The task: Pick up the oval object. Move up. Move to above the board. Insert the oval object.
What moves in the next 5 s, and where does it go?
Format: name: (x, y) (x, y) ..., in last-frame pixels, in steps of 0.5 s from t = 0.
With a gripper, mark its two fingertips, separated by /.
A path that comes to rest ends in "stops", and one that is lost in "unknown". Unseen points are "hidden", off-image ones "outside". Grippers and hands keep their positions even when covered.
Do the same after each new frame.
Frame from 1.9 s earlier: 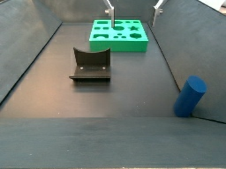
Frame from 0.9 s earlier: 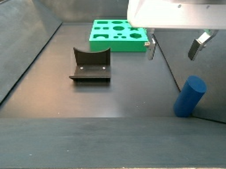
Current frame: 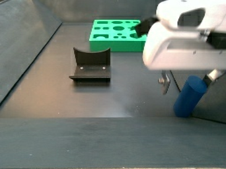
blue oval peg: (190, 97) (182, 97) (182, 97) (181, 96) (192, 85) (203, 72) (218, 53) (209, 26) (182, 8) hidden hidden
gripper: (166, 92)/(200, 91) (175, 93)/(190, 93) (176, 93)/(191, 93) (174, 92)/(189, 92) (180, 78)/(197, 78) (198, 64)/(215, 64) (219, 40)/outside (209, 12)/outside outside outside outside

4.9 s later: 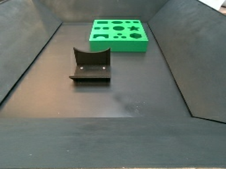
blue oval peg: hidden hidden hidden hidden hidden hidden hidden hidden (119, 1) (117, 3) (116, 6)
gripper: outside outside outside outside outside outside outside outside outside outside outside/(115, 1)

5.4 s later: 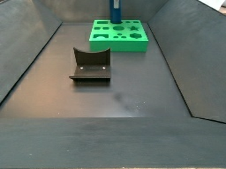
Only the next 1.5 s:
blue oval peg: (115, 9) (117, 10) (119, 15) (120, 20)
gripper: (115, 4)/(115, 7) (117, 5)/(118, 7) (119, 8)/(120, 10) (121, 12)/(122, 14)

